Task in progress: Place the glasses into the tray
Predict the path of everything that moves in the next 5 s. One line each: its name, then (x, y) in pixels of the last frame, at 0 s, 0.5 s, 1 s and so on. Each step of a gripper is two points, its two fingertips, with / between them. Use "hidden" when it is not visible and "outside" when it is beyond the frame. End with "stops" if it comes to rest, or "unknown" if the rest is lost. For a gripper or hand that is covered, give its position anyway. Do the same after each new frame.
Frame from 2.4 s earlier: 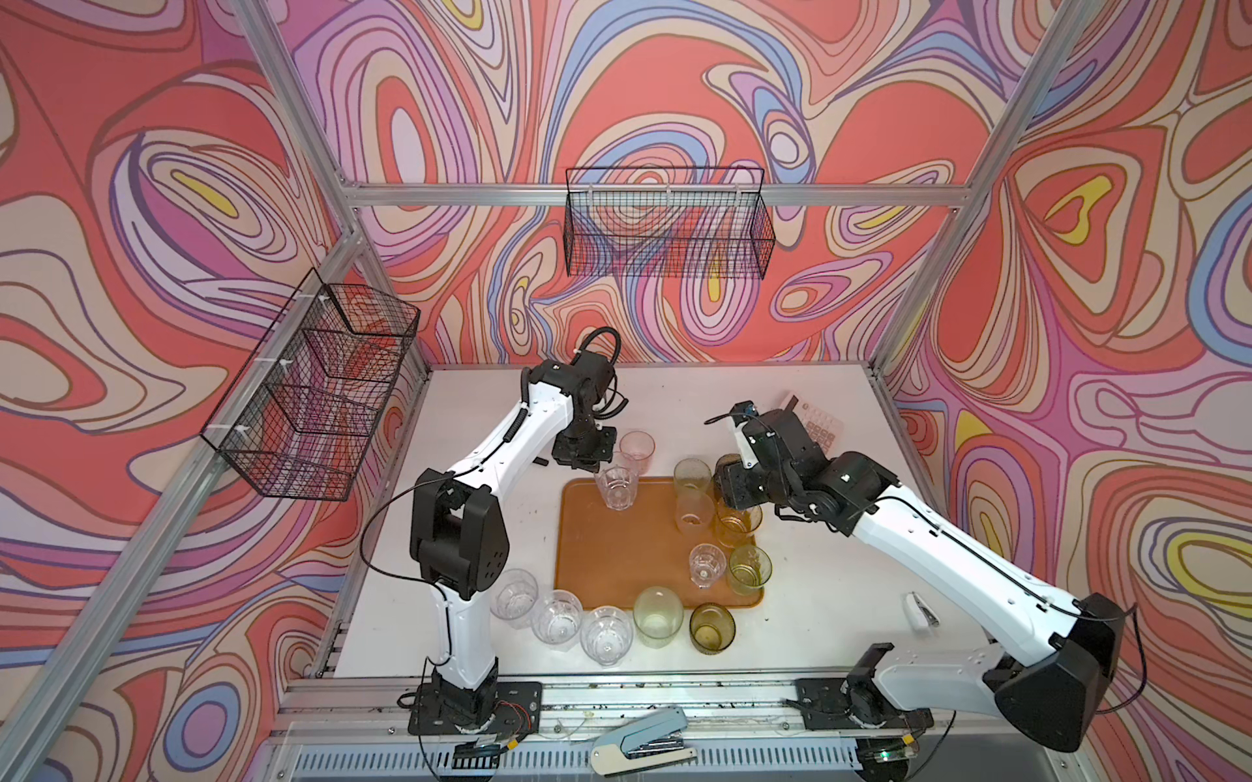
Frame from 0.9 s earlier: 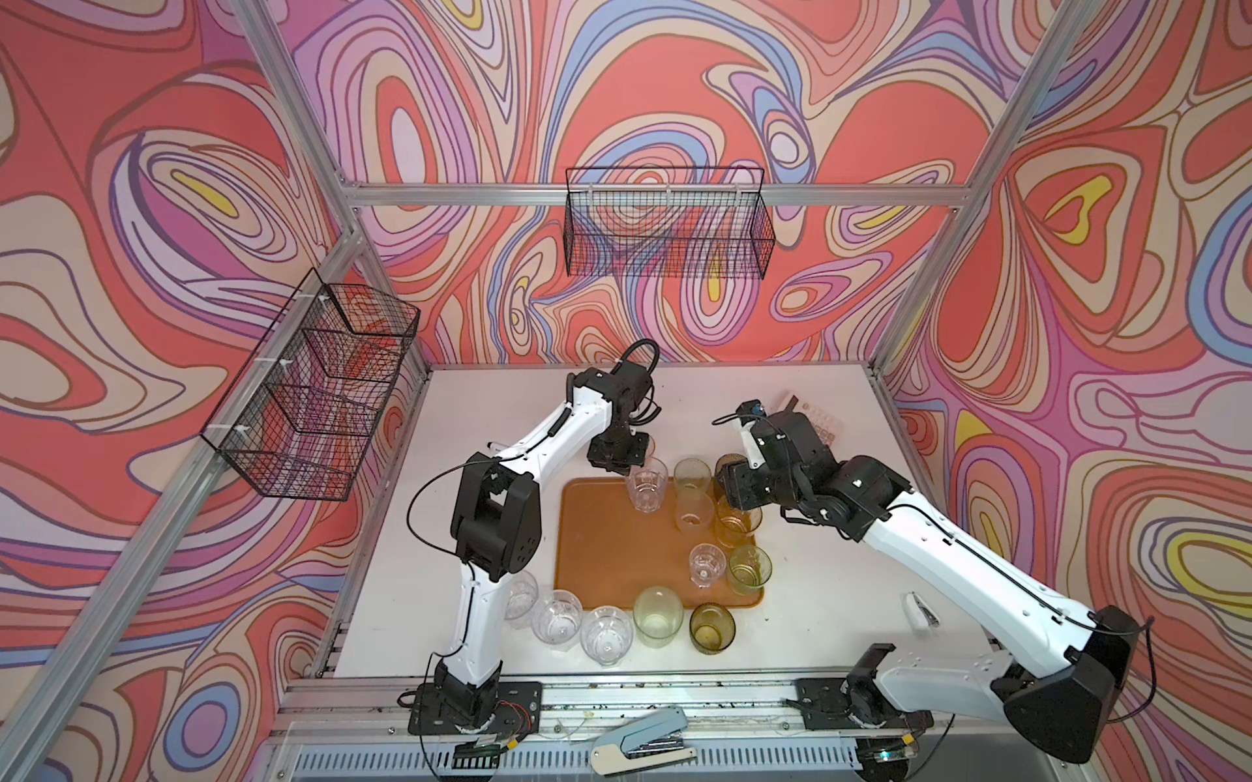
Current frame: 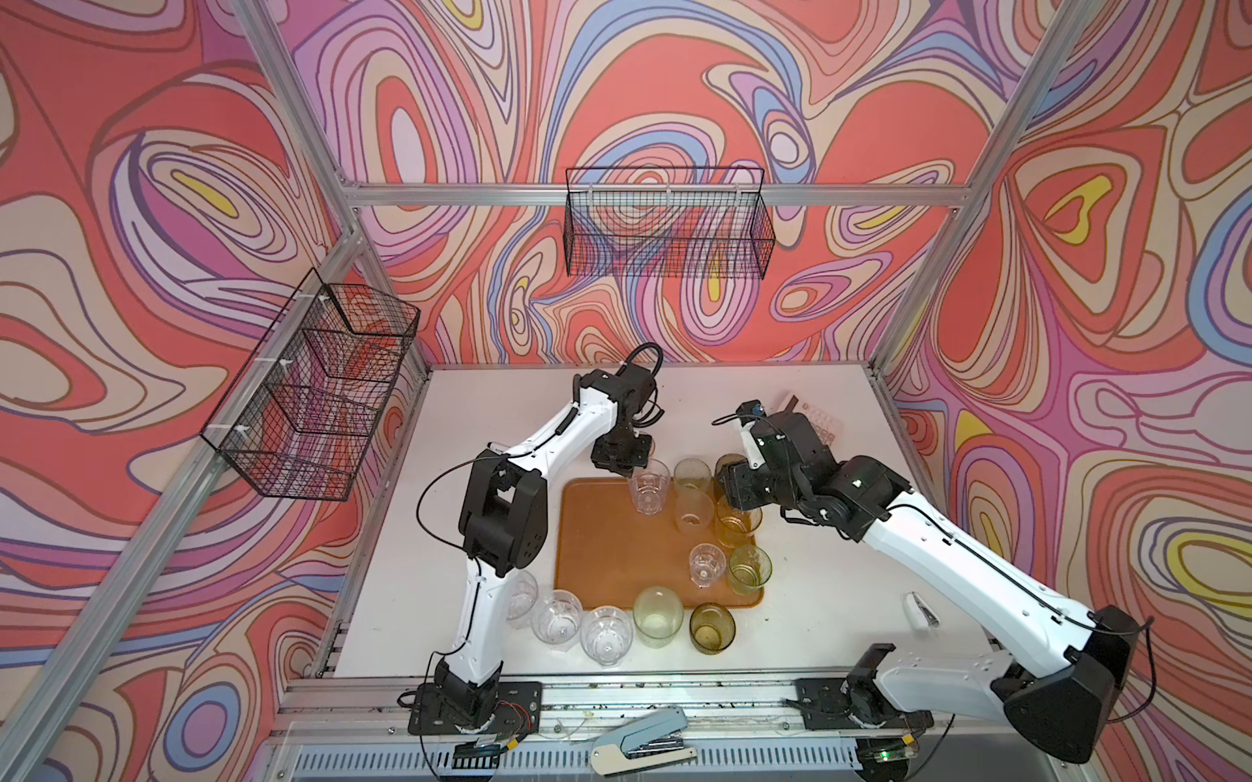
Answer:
robot's left gripper: (630, 475)/(632, 475) (627, 475)/(637, 476) (628, 464)/(642, 466) (619, 448)/(637, 450) (612, 440)/(629, 441) (613, 441)/(626, 442) (616, 443)/(629, 443) (619, 445)/(628, 445) (621, 444)/(624, 444) stops

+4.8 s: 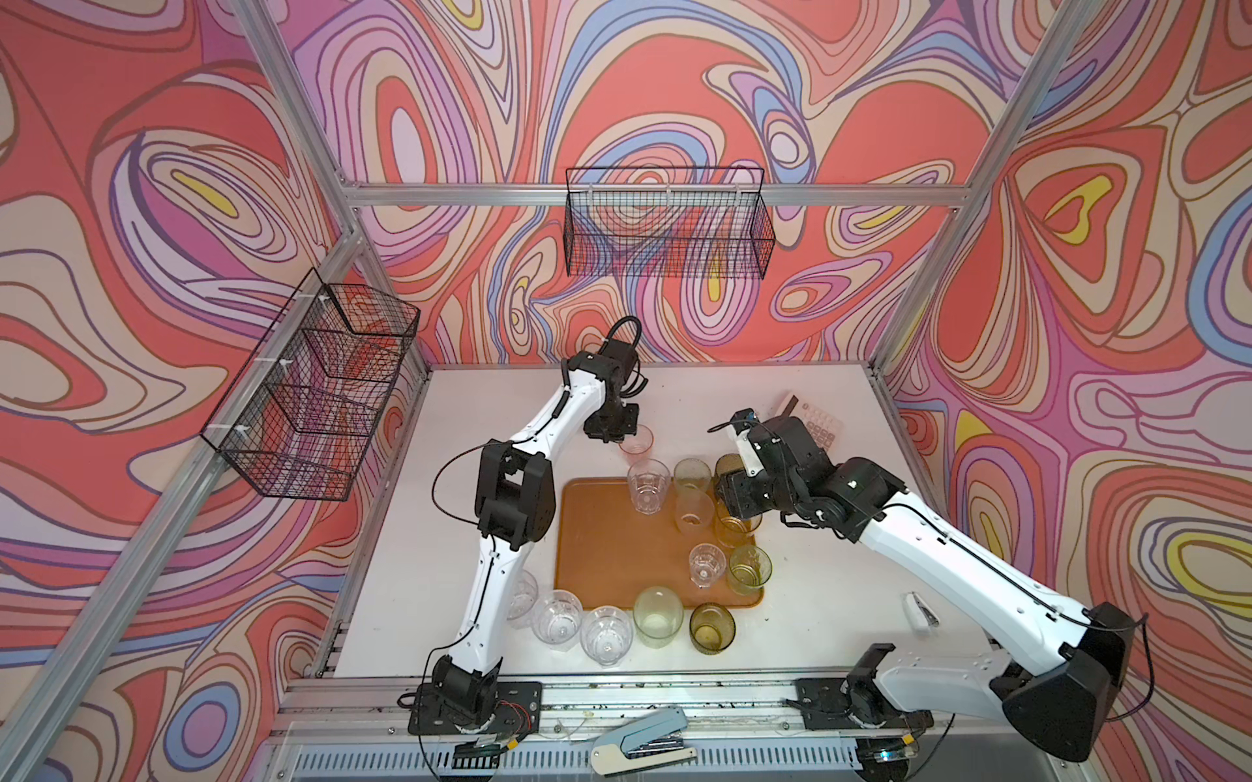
pink glass: (636, 446) (630, 428) (626, 420) (619, 421) (607, 449) (607, 475) (620, 494) (636, 506) (646, 512) stops
robot's left gripper: (620, 440)/(622, 440) (614, 425)/(616, 425) (608, 417)/(610, 417) (601, 416)/(602, 416) (589, 438)/(591, 438) (583, 460)/(585, 461) (602, 488)/(604, 488) (618, 493)/(620, 493) (625, 502)/(627, 502) (631, 507)/(633, 507) (634, 510)/(635, 511)

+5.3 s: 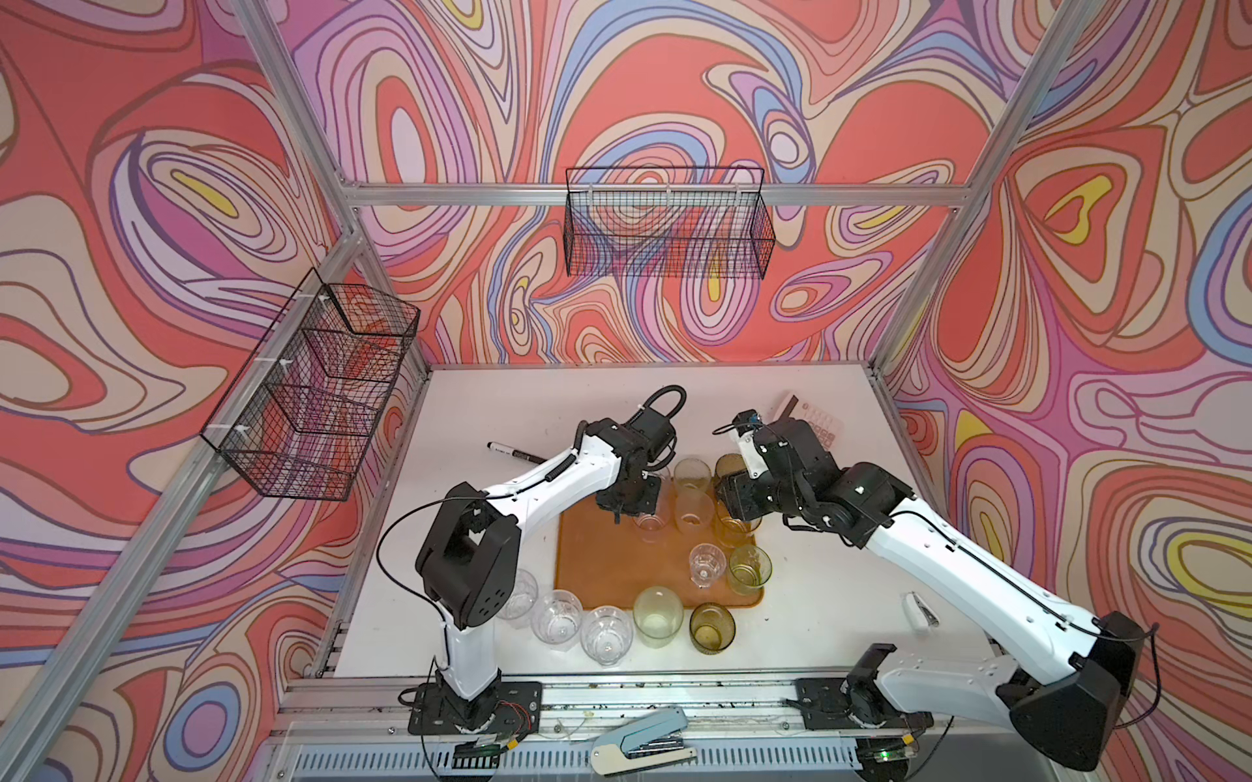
robot's left gripper: (633, 510)/(635, 511) (631, 515)/(633, 516) (632, 514)/(634, 515) (629, 514)/(638, 516) (626, 516)/(643, 518) (625, 509)/(644, 513) (630, 507)/(648, 514) (628, 516)/(646, 525) (622, 546)/(640, 555) (624, 572)/(642, 580) (622, 588)/(640, 596)

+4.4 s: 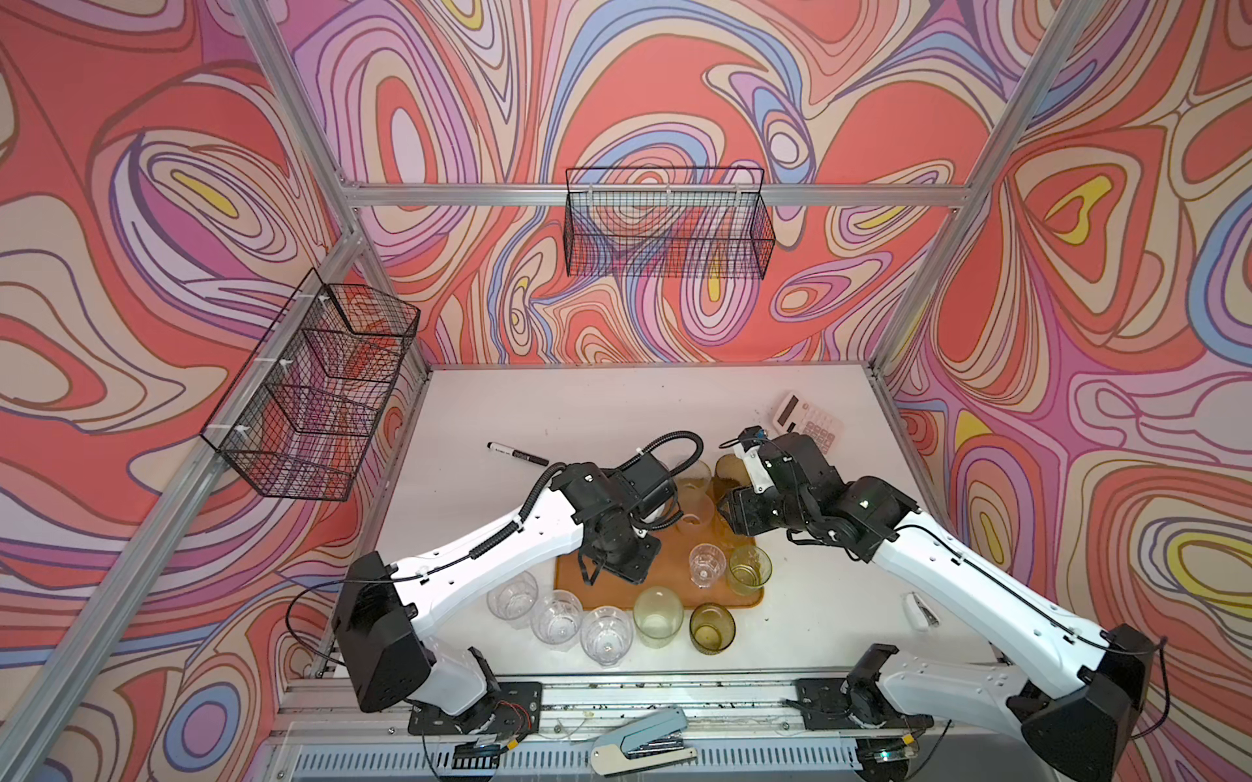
pale green frosted glass: (657, 616) (657, 616) (657, 616) (657, 616) (657, 616) (660, 615) (664, 607) (658, 592) (654, 579) (657, 566) (659, 560)
robot's left gripper: (626, 566)/(643, 575) (626, 582)/(643, 590) (622, 592)/(638, 598) (630, 598)/(644, 604) (636, 598)/(646, 603) (641, 597)/(646, 599) (644, 590)/(646, 591) (637, 576)/(638, 576) (633, 561)/(634, 561) (635, 548)/(637, 549) (639, 549)/(640, 550)

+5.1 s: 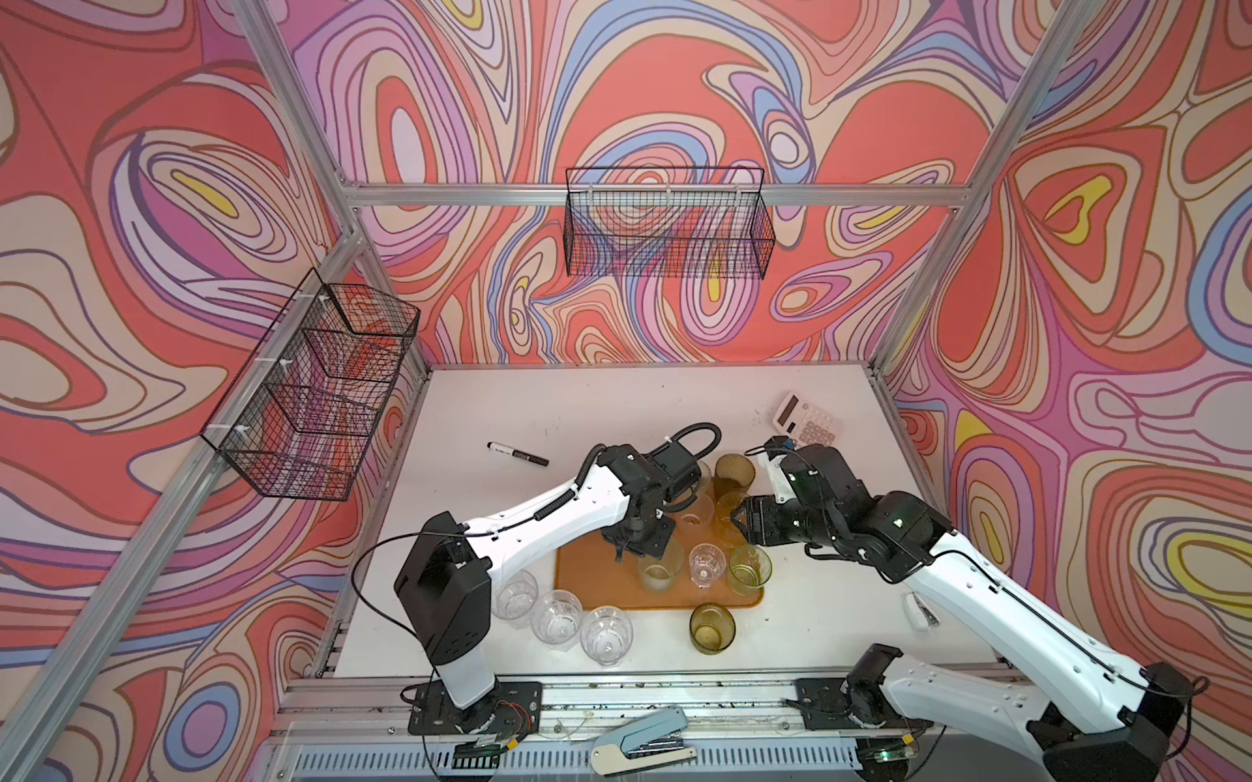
robot's left gripper: (640, 548)/(641, 549) (641, 547)/(643, 547) (641, 546)/(645, 548) (635, 543)/(651, 550) (637, 532)/(655, 540) (637, 529)/(656, 539) (643, 534)/(662, 546) (649, 562)/(667, 576) (659, 578)/(678, 591) (672, 595)/(691, 608) (681, 609)/(699, 621)

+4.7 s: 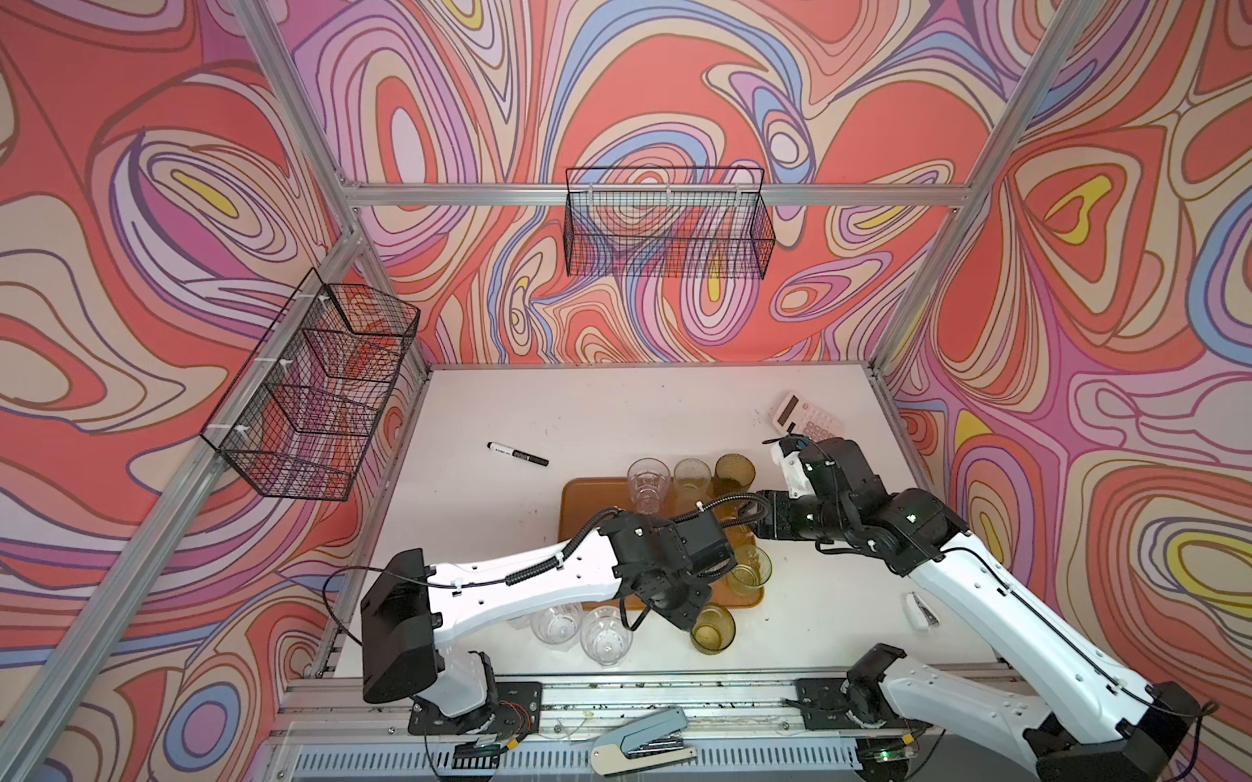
short amber glass: (712, 628) (712, 628) (712, 628) (714, 631) (714, 635) (712, 626) (700, 594) (677, 561) (646, 527) (616, 502) (597, 491)
robot's left gripper: (676, 602)/(695, 614) (682, 613)/(701, 625) (683, 622)/(698, 631) (692, 622)/(699, 627) (695, 623)/(697, 625) (694, 611)/(697, 613) (694, 587)/(697, 589) (658, 547)/(661, 549) (627, 517)/(630, 518) (596, 492)/(599, 494) (578, 481)/(580, 482)

